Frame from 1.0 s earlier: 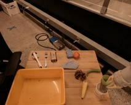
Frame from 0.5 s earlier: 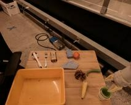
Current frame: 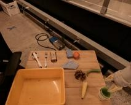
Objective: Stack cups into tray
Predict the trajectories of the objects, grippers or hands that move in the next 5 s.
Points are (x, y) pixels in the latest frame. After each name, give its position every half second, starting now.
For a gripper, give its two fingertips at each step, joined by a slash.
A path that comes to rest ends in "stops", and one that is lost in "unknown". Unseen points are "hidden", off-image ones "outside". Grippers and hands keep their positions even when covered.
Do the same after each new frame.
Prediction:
green cup: (105, 93) (105, 93) (105, 93) (105, 93) (105, 93) (106, 93) (106, 87) (98, 77) (83, 71) (80, 70) (80, 68)
white paper cup: (104, 94) (104, 94) (104, 94) (104, 94) (104, 94) (105, 95) (105, 88) (96, 78) (82, 72) (79, 71) (80, 69)
robot's right gripper: (110, 93)/(105, 80) (109, 92)/(104, 80) (107, 91)/(103, 79) (107, 92)/(103, 81) (106, 94)/(103, 84) (104, 91)/(103, 88) (104, 85)/(104, 84) (95, 73)/(95, 72) (80, 68)/(79, 67) (77, 68)/(76, 67) (77, 65)/(76, 65)

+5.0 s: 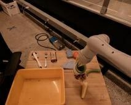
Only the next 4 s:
green cup: (80, 68) (72, 63) (61, 68) (54, 74) (52, 76) (51, 79) (52, 82) (53, 82) (52, 83)
white paper cup: (80, 69) (71, 63) (60, 68) (54, 75) (52, 77) (51, 80) (52, 83) (53, 84) (52, 84)
robot's right gripper: (77, 65)/(76, 65) (68, 60)/(68, 59) (55, 66)/(54, 65) (52, 72)/(51, 71) (50, 73)/(49, 73) (46, 79)/(45, 79) (50, 83)/(46, 81) (55, 85)/(44, 79) (56, 86)/(44, 78)

